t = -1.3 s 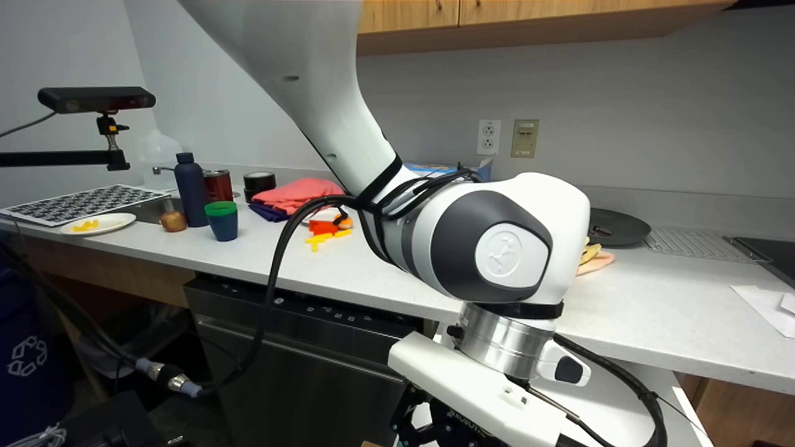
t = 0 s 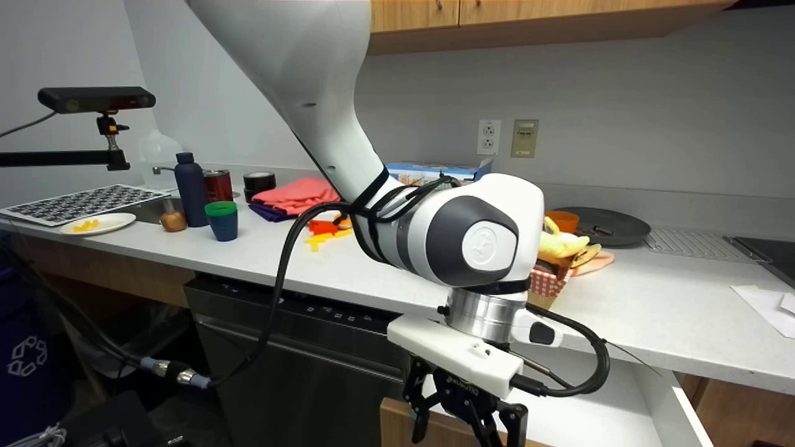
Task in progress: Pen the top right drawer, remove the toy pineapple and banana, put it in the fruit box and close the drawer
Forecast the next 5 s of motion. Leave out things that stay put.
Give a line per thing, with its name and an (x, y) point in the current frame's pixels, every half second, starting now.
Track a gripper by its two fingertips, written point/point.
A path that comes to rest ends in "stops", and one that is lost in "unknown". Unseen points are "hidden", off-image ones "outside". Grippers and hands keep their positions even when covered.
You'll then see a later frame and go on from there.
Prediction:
wooden drawer with metal handle: (566, 418) (566, 416) (566, 413) (566, 410) (566, 404) (564, 395) (559, 387) stops
gripper: outside/(420, 444) (479, 432)/(424, 398) (482, 424)/(428, 392) (484, 430)/(430, 398) (504, 427)/(449, 398) (514, 393)/(464, 368) (517, 374)/(470, 349) (523, 367)/(476, 342) (538, 358)/(486, 332) (527, 333)/(470, 310) (510, 311)/(451, 293)

